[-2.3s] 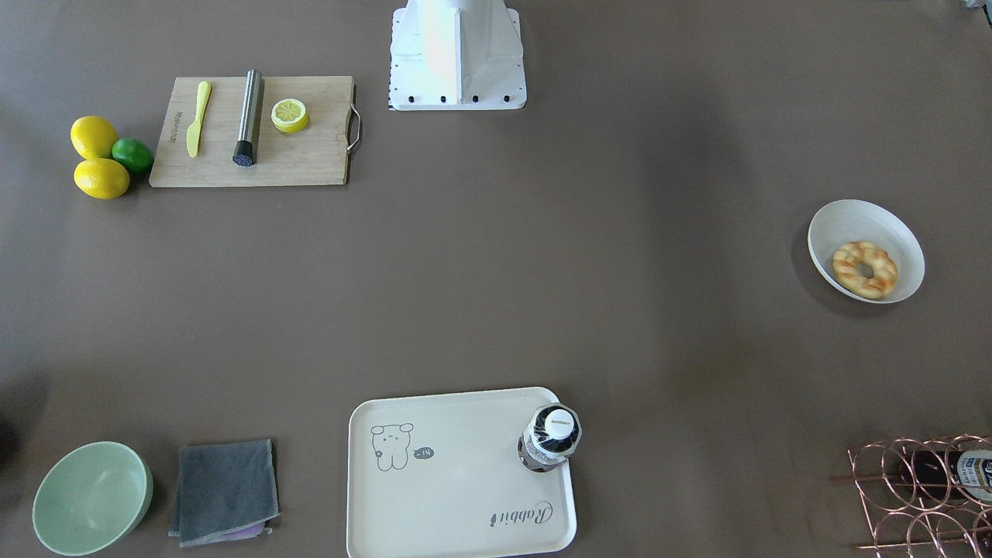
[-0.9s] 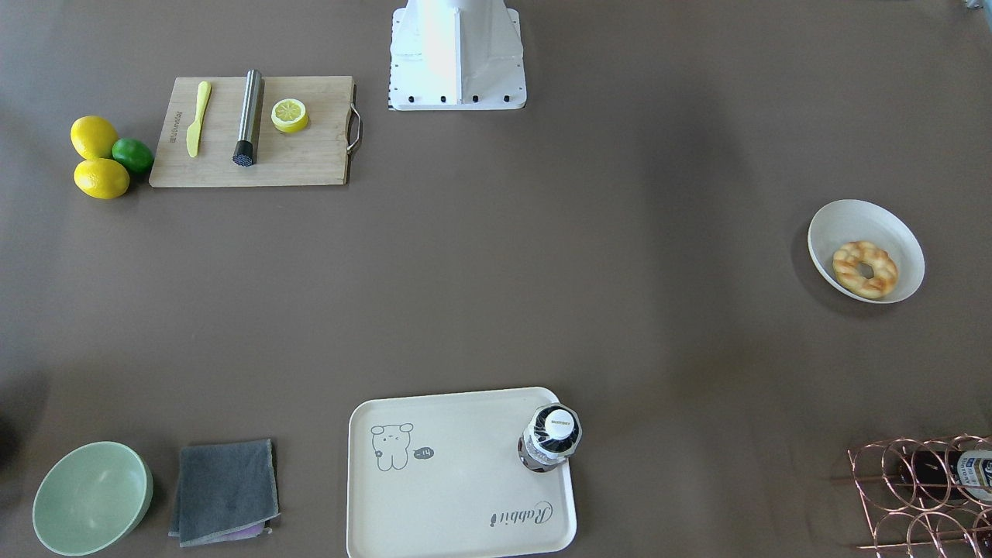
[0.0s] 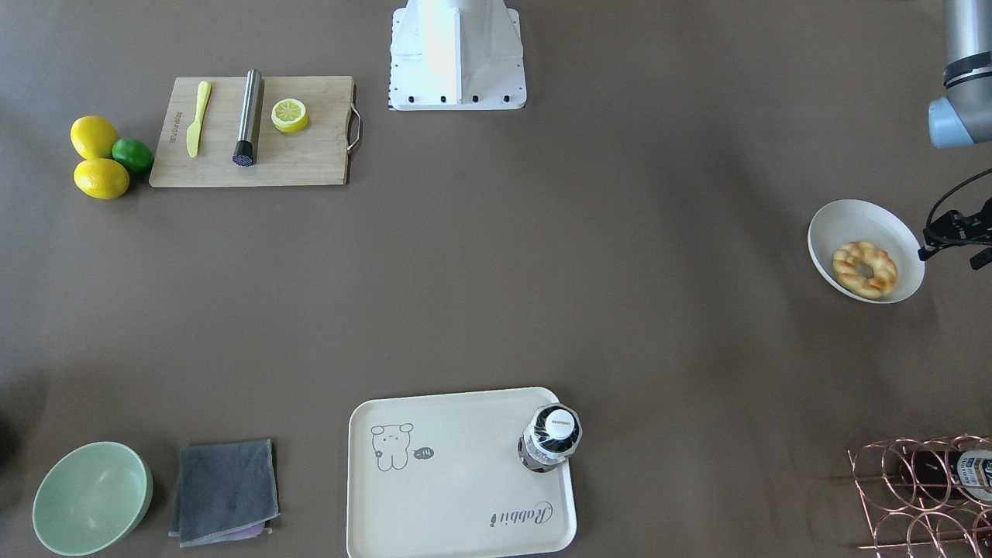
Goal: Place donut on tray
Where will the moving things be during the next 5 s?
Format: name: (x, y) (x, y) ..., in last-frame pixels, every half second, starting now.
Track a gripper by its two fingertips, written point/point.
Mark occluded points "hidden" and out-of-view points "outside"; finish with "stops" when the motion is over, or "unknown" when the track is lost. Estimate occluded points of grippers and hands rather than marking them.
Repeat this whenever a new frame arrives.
white plate: (866, 251) (866, 251) (866, 251) (860, 254) (850, 259) (840, 264) (755, 283) (660, 292) (558, 271) (457, 251) (386, 237)
golden twisted donut: (865, 270) (865, 270) (865, 270) (859, 273) (849, 278) (840, 283) (760, 304) (668, 315) (569, 294) (469, 273) (400, 259)
robot's left gripper: (975, 265)/(924, 256) (963, 265)/(920, 257) (955, 264)/(914, 256) (944, 264)/(910, 257) (929, 263)/(918, 260) (901, 266)/(900, 265) (857, 282)/(856, 282) (700, 284)/(699, 284) (587, 257)/(585, 257) (495, 233)/(493, 233) (453, 216)/(451, 217)
robot's right gripper: outside outside outside outside outside outside outside outside outside outside (131, 237)/(69, 239)

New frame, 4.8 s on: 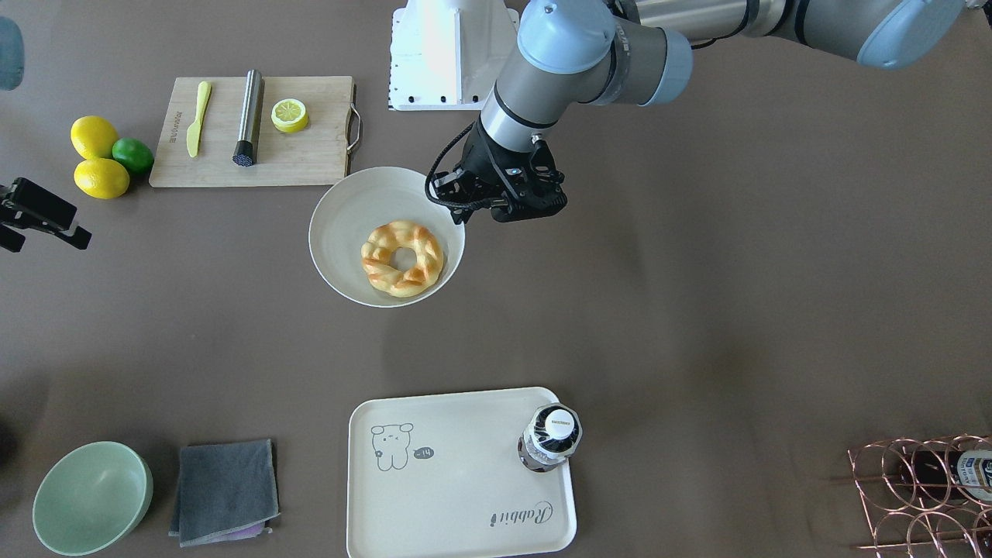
white plate: (387, 237) (383, 238) (378, 238) (376, 236) (374, 233) (374, 230) (375, 236) (386, 300) (396, 369) (405, 445) (418, 478)
golden twisted donut: (401, 259) (398, 260) (395, 260) (392, 258) (390, 255) (389, 251) (390, 258) (401, 321) (408, 391) (413, 469) (423, 502)
robot's left gripper: (460, 220)/(458, 220) (449, 216)/(448, 216) (451, 218)/(449, 218) (449, 216)/(447, 216) (447, 213)/(445, 213) (449, 213)/(440, 214) (480, 211)/(435, 218) (522, 196)/(470, 204) (536, 190)/(484, 198) stops
robot's right gripper: (83, 243)/(20, 244) (230, 229)/(173, 232) (312, 220)/(259, 222) (318, 222)/(280, 223) (310, 224)/(294, 225) (304, 223)/(302, 223) (304, 224)/(302, 224) (312, 262)/(311, 262) (338, 350)/(336, 350) (349, 412)/(348, 411) (371, 433)/(371, 432)

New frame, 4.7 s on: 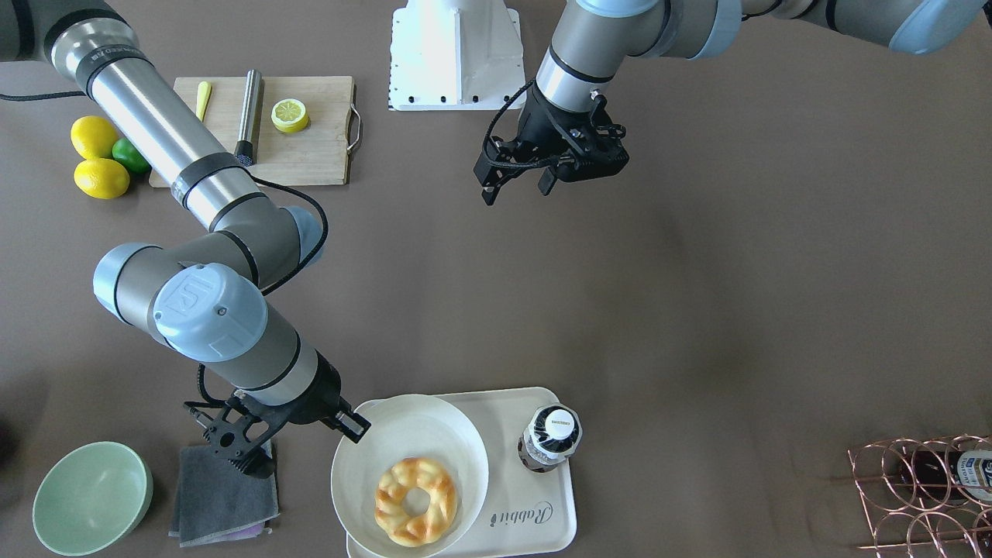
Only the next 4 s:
white plate: (409, 476) (424, 479) (439, 483) stops
golden twisted donut: (415, 501) (428, 504) (441, 506) stops
robot's left gripper: (541, 193)/(490, 202) (542, 191)/(491, 200) (542, 189)/(490, 199) (565, 188)/(510, 196) (666, 198)/(603, 194) (818, 211)/(753, 199) (959, 211)/(895, 193) outside/(934, 191) outside/(984, 184)
robot's right gripper: (354, 427)/(353, 426) (382, 432)/(381, 430) (396, 438)/(377, 420) (387, 422)/(337, 395) (261, 382)/(201, 370) (43, 347)/outside outside outside outside

